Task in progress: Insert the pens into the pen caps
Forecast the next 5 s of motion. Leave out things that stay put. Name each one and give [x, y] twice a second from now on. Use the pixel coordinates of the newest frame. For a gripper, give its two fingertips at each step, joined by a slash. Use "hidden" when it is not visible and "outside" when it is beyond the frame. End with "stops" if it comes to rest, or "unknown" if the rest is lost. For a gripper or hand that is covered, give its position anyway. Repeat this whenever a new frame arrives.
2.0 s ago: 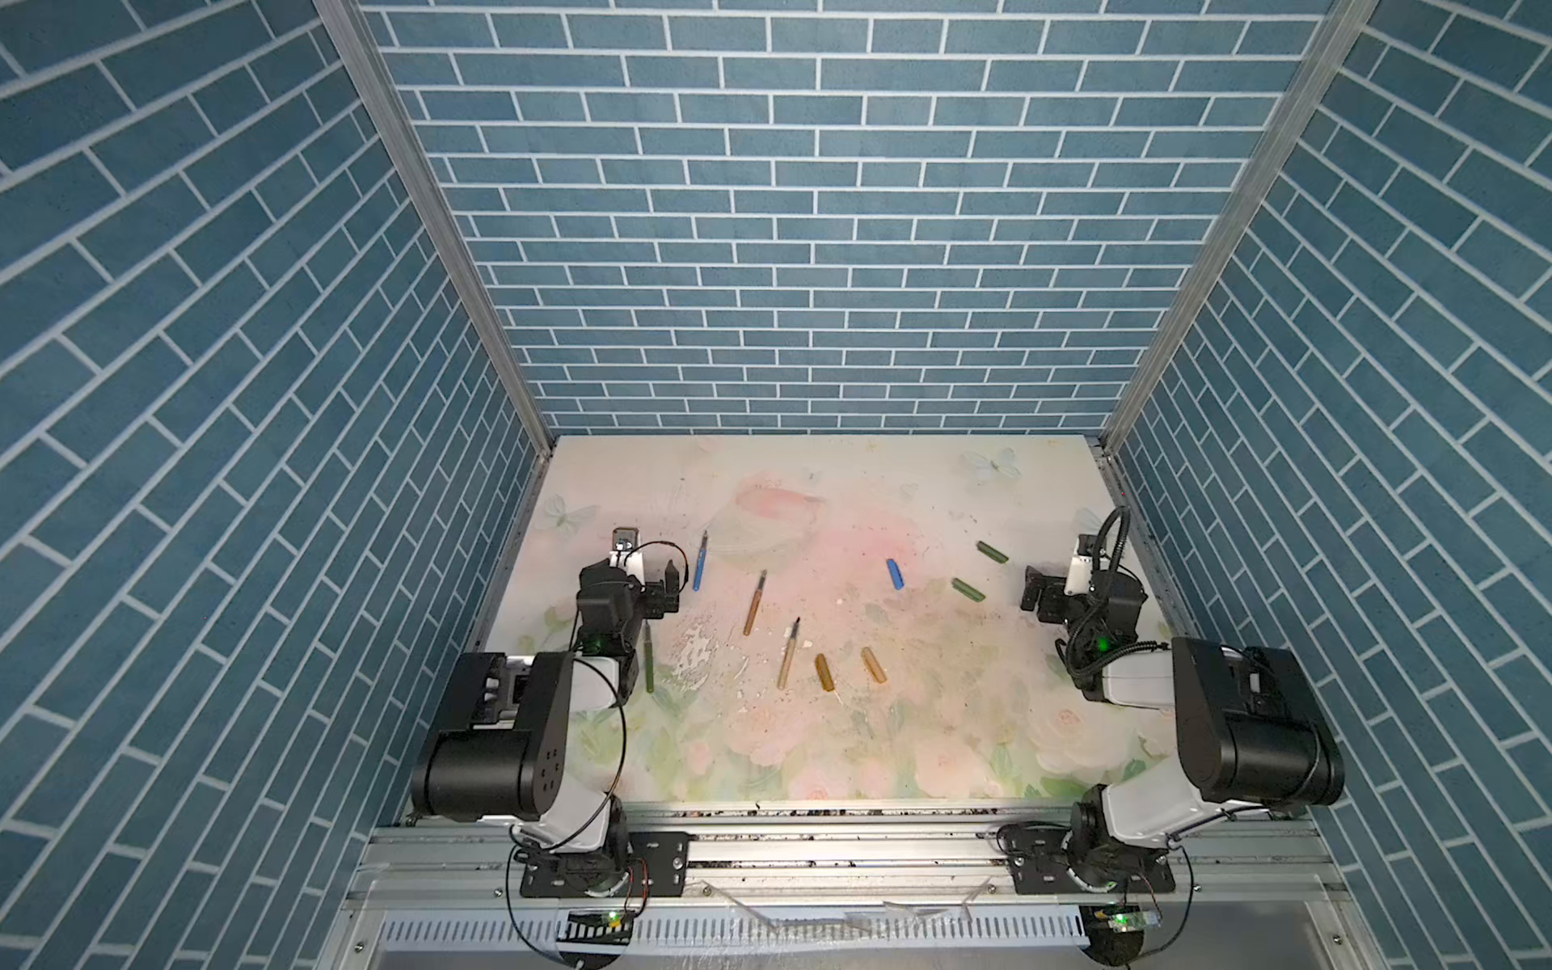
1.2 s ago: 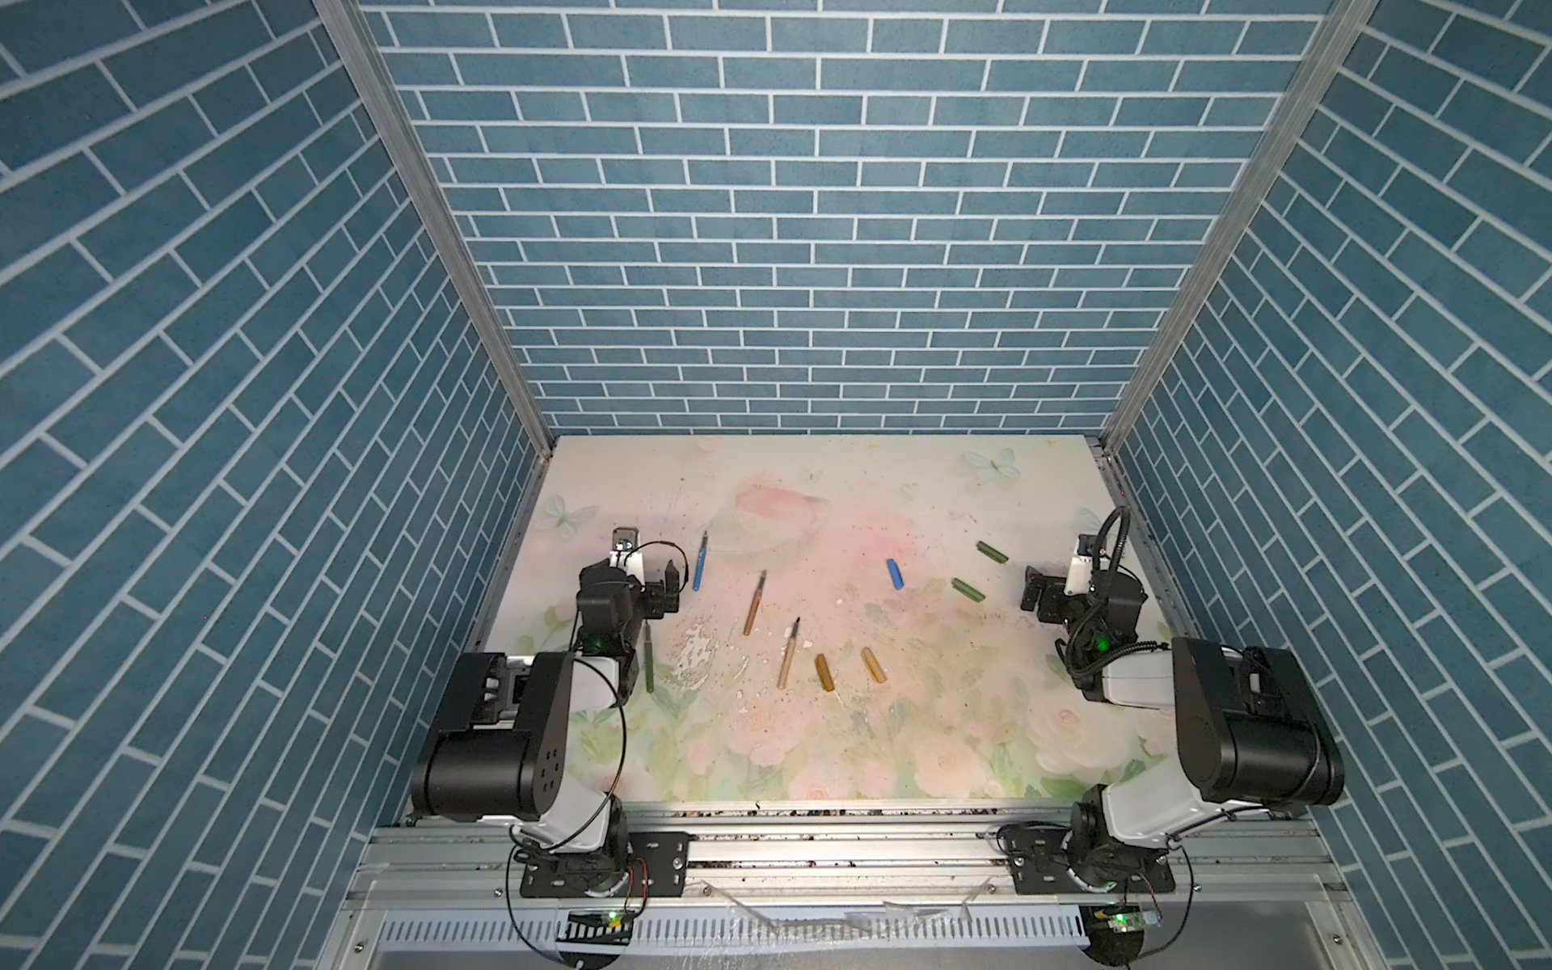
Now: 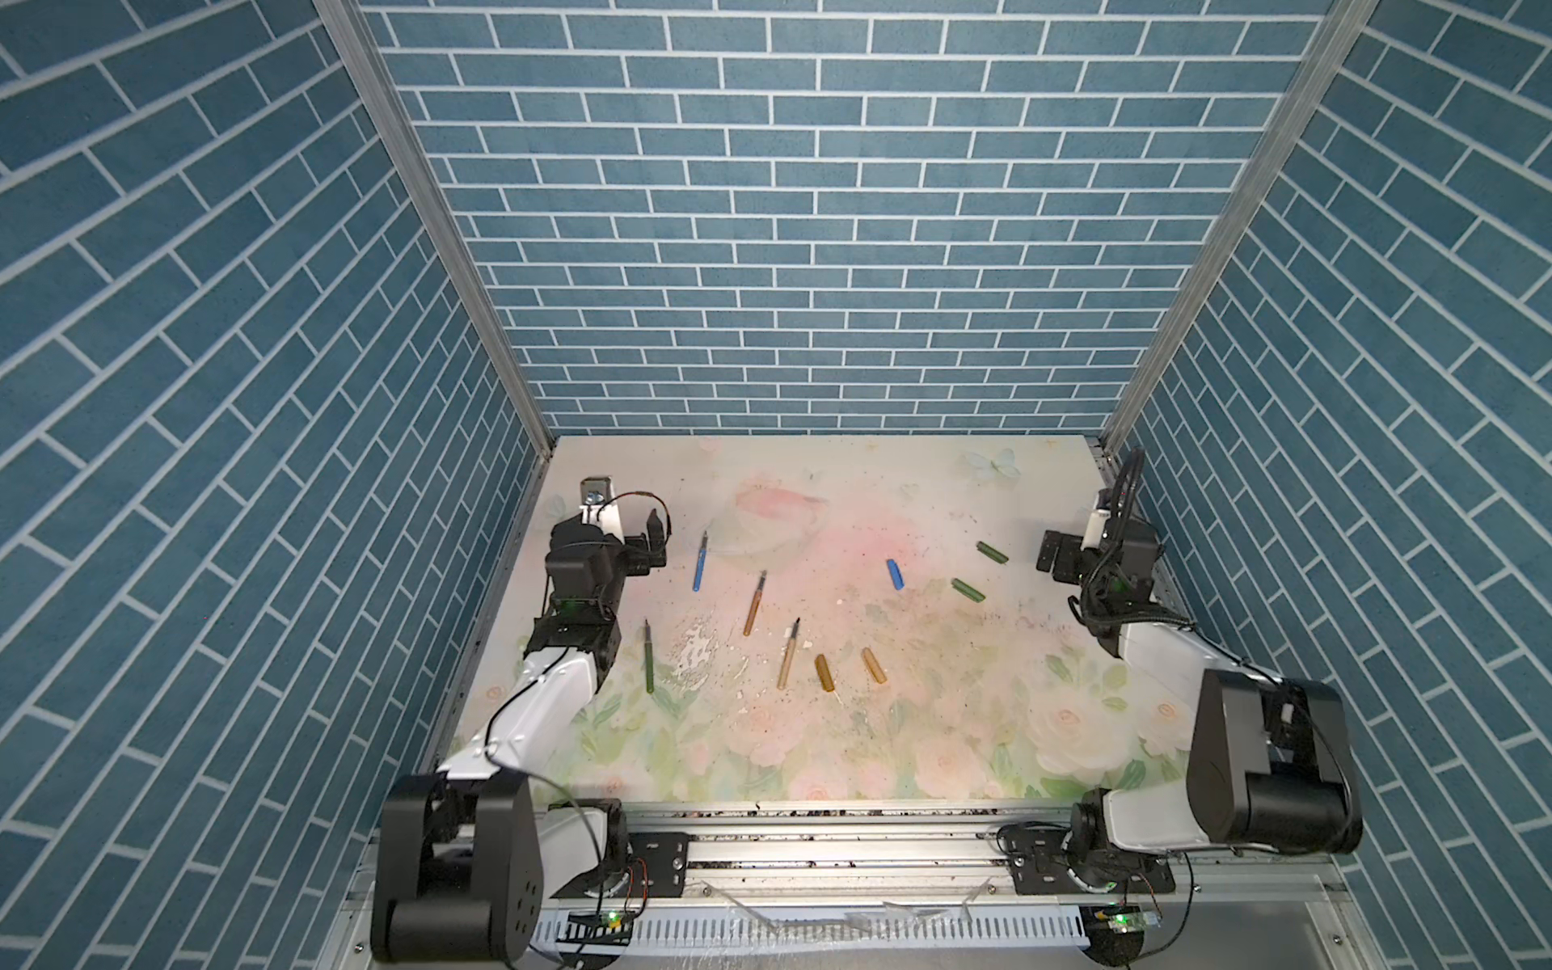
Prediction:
robot's left gripper: [591, 516]/[655, 516] [555, 462]/[608, 425] [692, 503]/[726, 472] [726, 512]/[757, 482] stops
robot's right gripper: [1047, 537]/[1107, 547] [1062, 509]/[1090, 530] [978, 595]/[1000, 603] [984, 627]/[1003, 631] [985, 610]/[1005, 614] [987, 591]/[1006, 596] [977, 564]/[1005, 569] [949, 572]/[987, 572] [951, 584]/[990, 584] [964, 604]/[1000, 604] [963, 601]/[997, 604]

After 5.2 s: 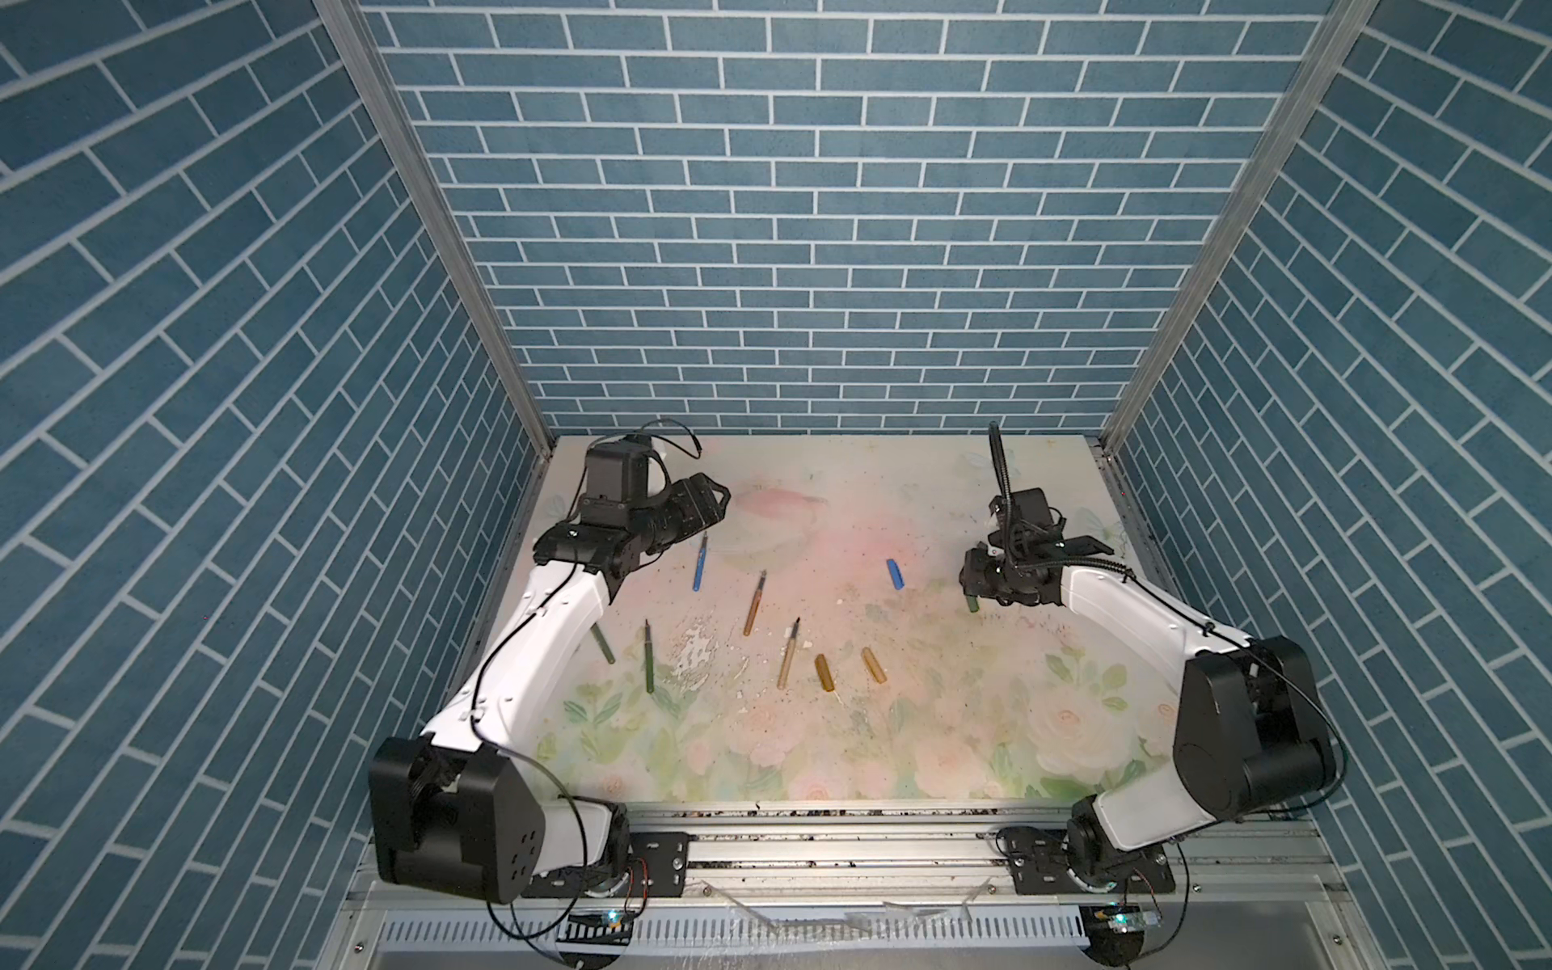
green pen: [647, 657] [647, 657] [647, 657] [654, 654] [660, 650] [763, 579] [853, 541] [867, 550] stops
robot's left gripper: [694, 513]/[730, 493] [641, 637]/[669, 628] [638, 676]/[659, 668] [644, 665]/[655, 662] [658, 658]/[664, 656] [754, 561]/[760, 562] [856, 557]/[860, 559] [868, 553]/[873, 556] [870, 555]/[875, 558] [867, 556]/[885, 566] [876, 566]/[879, 568]
robot's right gripper: [961, 578]/[989, 582] [971, 584]/[979, 586] [973, 577]/[980, 579] [971, 577]/[977, 579] [971, 577]/[977, 579] [951, 577]/[968, 581] [913, 573]/[932, 572] [878, 535]/[894, 535] [864, 535]/[872, 536] stops

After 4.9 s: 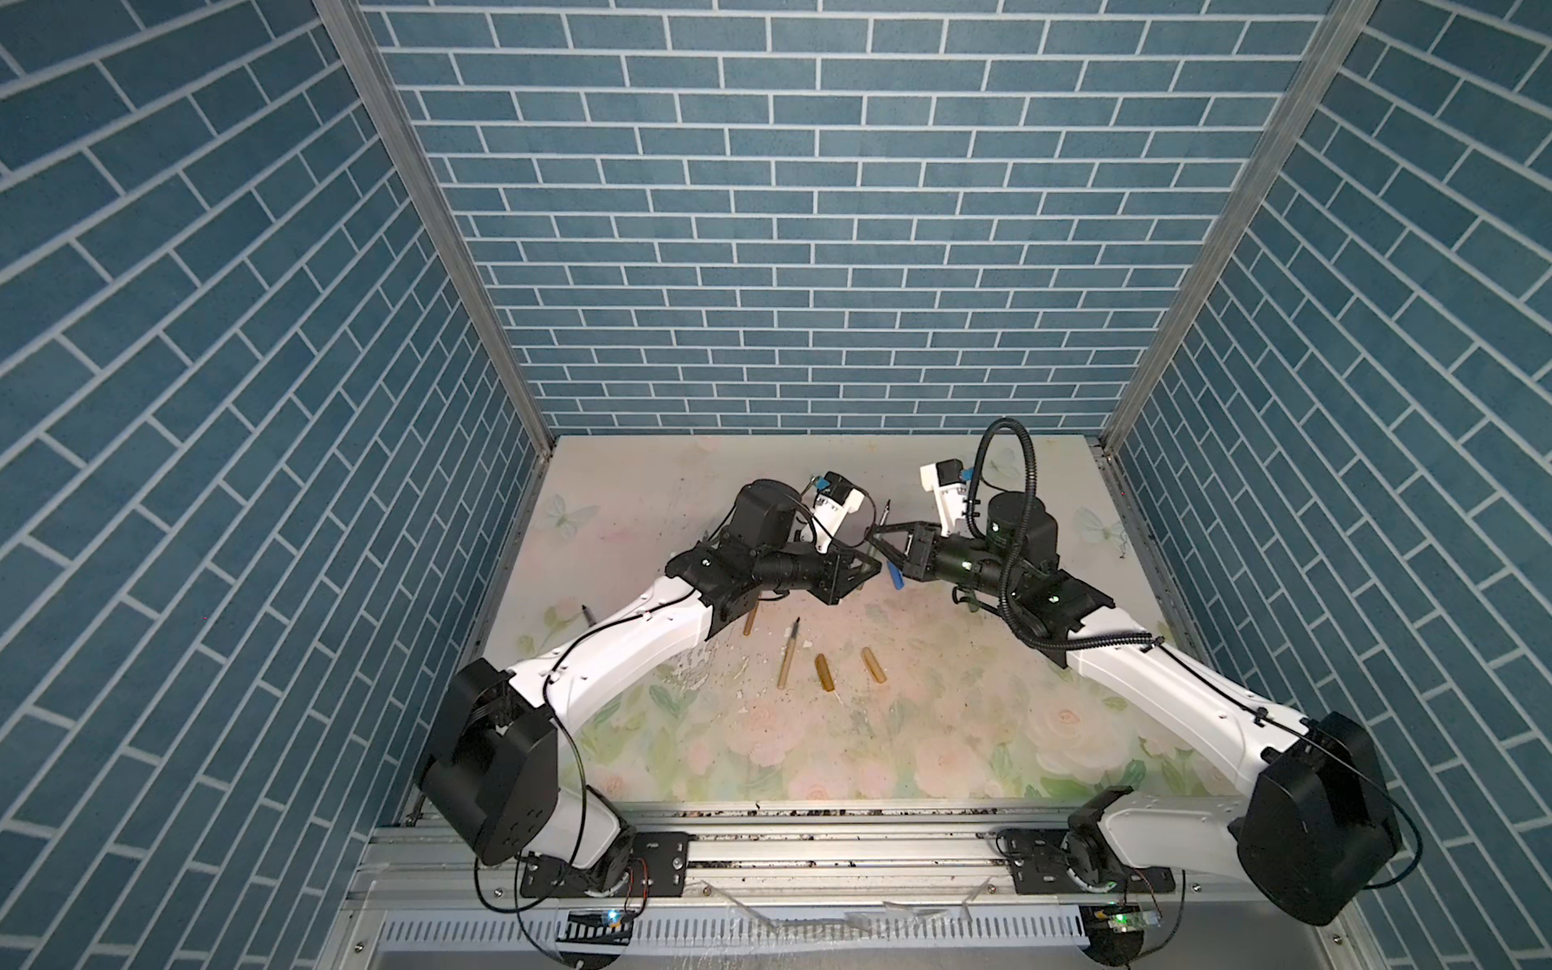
robot's right gripper: [867, 532]/[870, 533] [871, 537]/[883, 538] [939, 564]/[951, 565] [983, 601]/[995, 604] [976, 587]/[984, 589] [970, 596]/[979, 598] [972, 596]/[979, 598] [970, 594]/[979, 596] [968, 592]/[976, 593] stops

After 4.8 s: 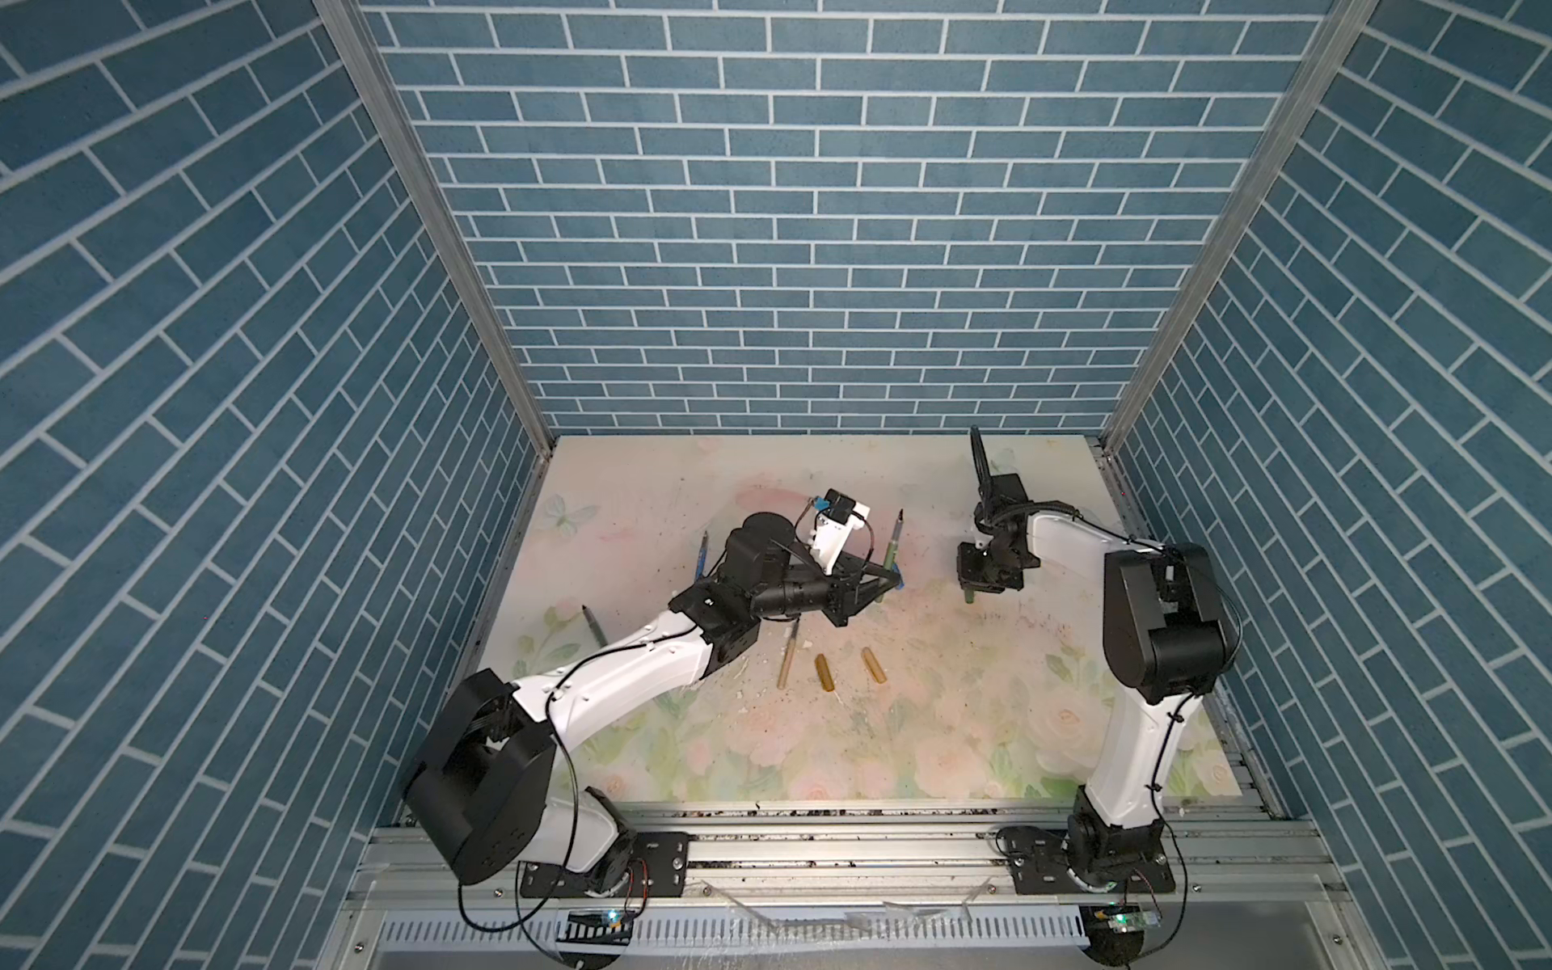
green pen cap: [970, 589] [946, 557] [934, 501] [917, 476] [902, 472] [897, 482] [891, 489] stops
robot's right gripper: [963, 586]/[969, 587] [946, 555]/[952, 556] [938, 488]/[944, 489] [909, 478]/[914, 479] [897, 469]/[902, 469] [894, 477]/[898, 478] [887, 487]/[892, 487] [885, 494]/[889, 495] stops

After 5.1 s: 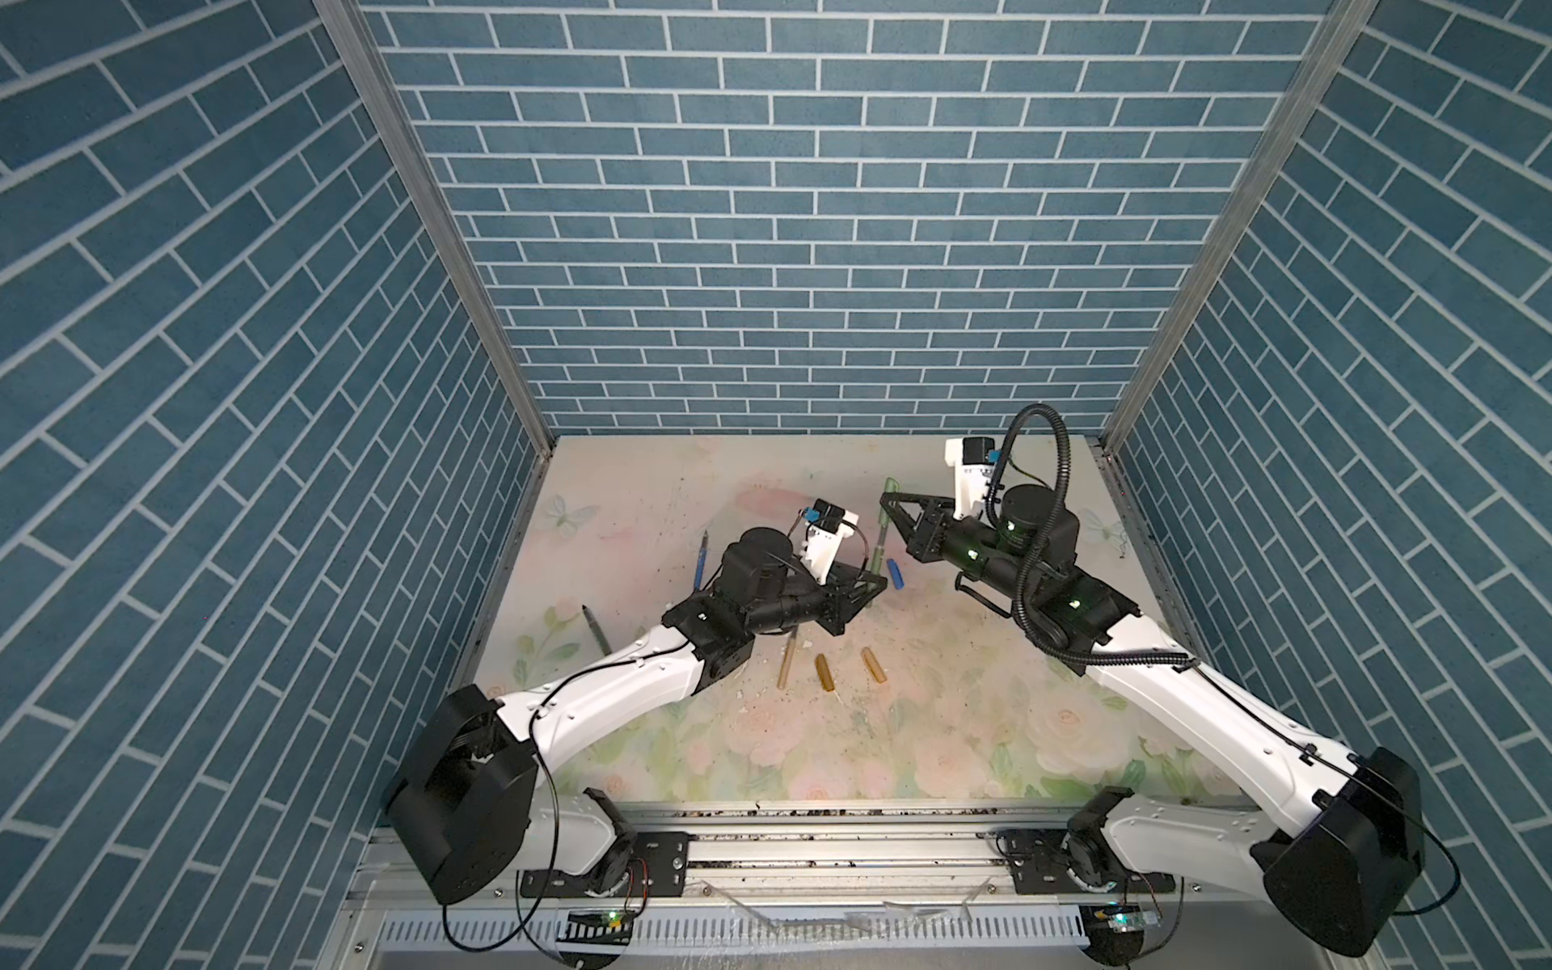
green pen: [878, 553] [878, 548] [875, 538] [873, 537] [871, 536] [875, 533] [888, 519] [885, 509] [853, 501] stops
green pen cap: [888, 500] [885, 504] [880, 504] [880, 507] [881, 509] [885, 509] [897, 487] [895, 480] [857, 470] stops
robot's left gripper: [881, 579]/[885, 582] [882, 574]/[886, 577] [879, 565]/[883, 567] [878, 547]/[882, 550] [877, 548]/[881, 552] [878, 549]/[882, 553] [890, 533]/[894, 535] [888, 528]/[892, 530] [859, 530]/[863, 533] stops
robot's right gripper: [883, 499]/[887, 499] [882, 505]/[886, 505] [870, 518]/[877, 518] [894, 495]/[915, 490] [880, 482]/[888, 479] [881, 488]/[885, 487] [892, 479]/[896, 478] [890, 474]/[894, 473] [880, 473]/[904, 468] [883, 489]/[902, 484] [860, 514]/[874, 508]

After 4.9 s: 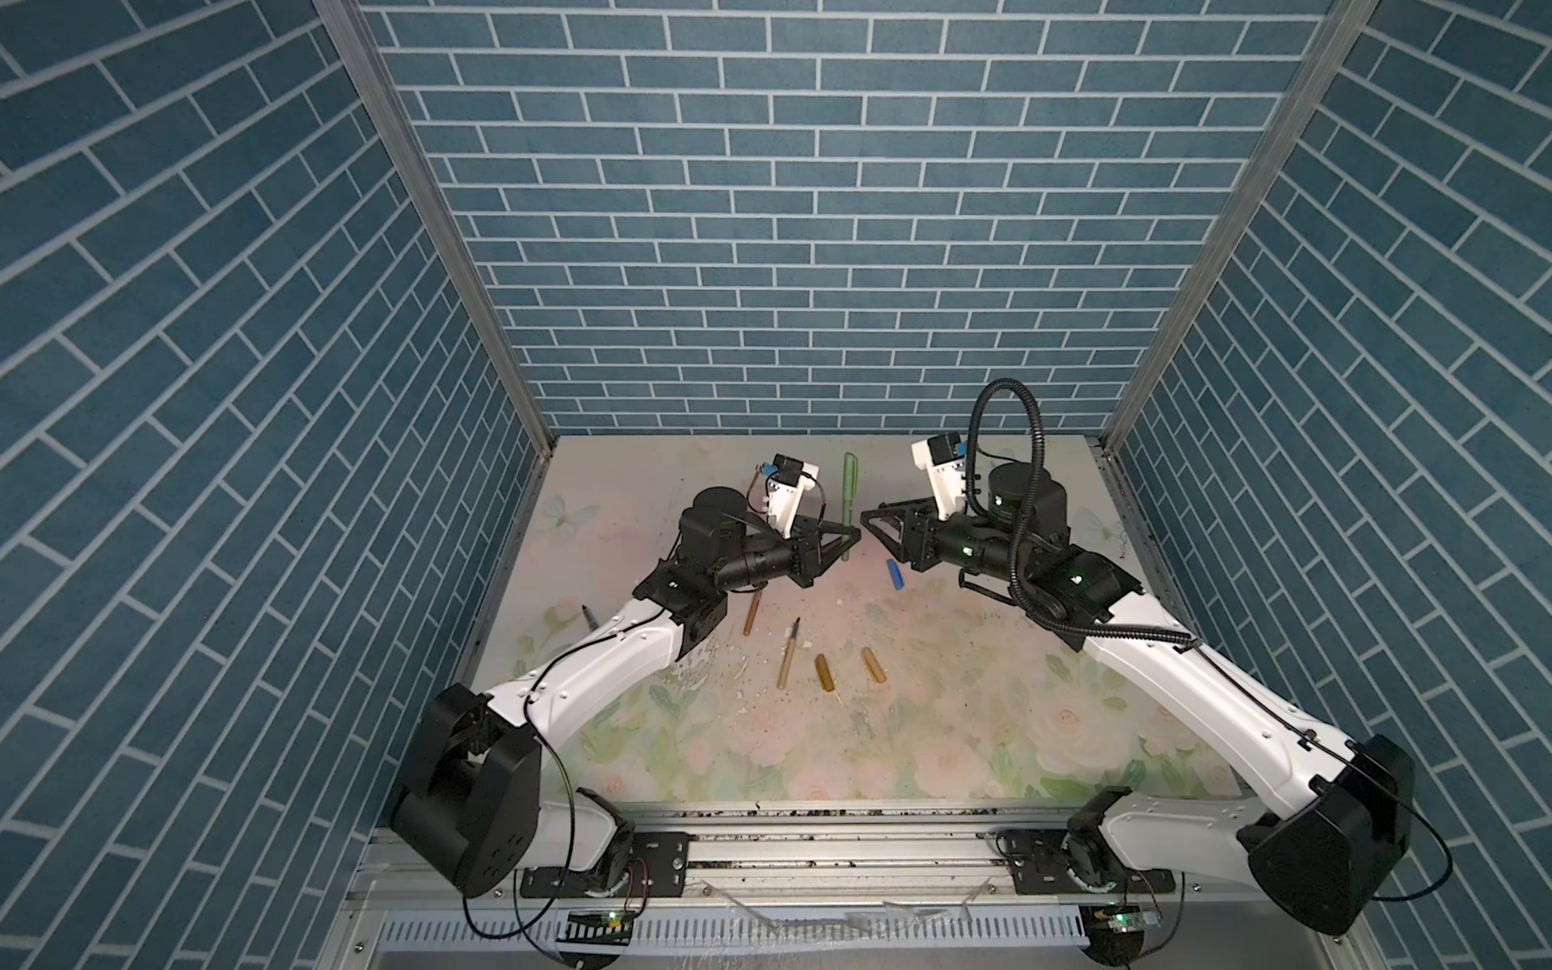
green pen: [846, 504] [844, 502] [844, 500] [842, 480] [835, 512] [837, 538] stops
green pen cap: [849, 473] [844, 470] [844, 468] [844, 447] [836, 486] [835, 517] stops
robot's left gripper: [855, 532]/[859, 534] [852, 532]/[856, 534] [848, 530]/[860, 537] [785, 494]/[832, 516] [689, 485]/[746, 482] [693, 486]/[749, 484] [693, 485]/[748, 483] [657, 501]/[712, 488] [557, 625]/[589, 597] [590, 650]/[612, 636] [601, 641]/[606, 638]
robot's right gripper: [863, 516]/[879, 510] [840, 511]/[850, 508] [835, 505]/[838, 504] [852, 428]/[856, 428] [830, 536]/[833, 537] [832, 531]/[835, 531] [831, 536]/[845, 538] [849, 524]/[866, 526] [884, 607]/[899, 606] stops

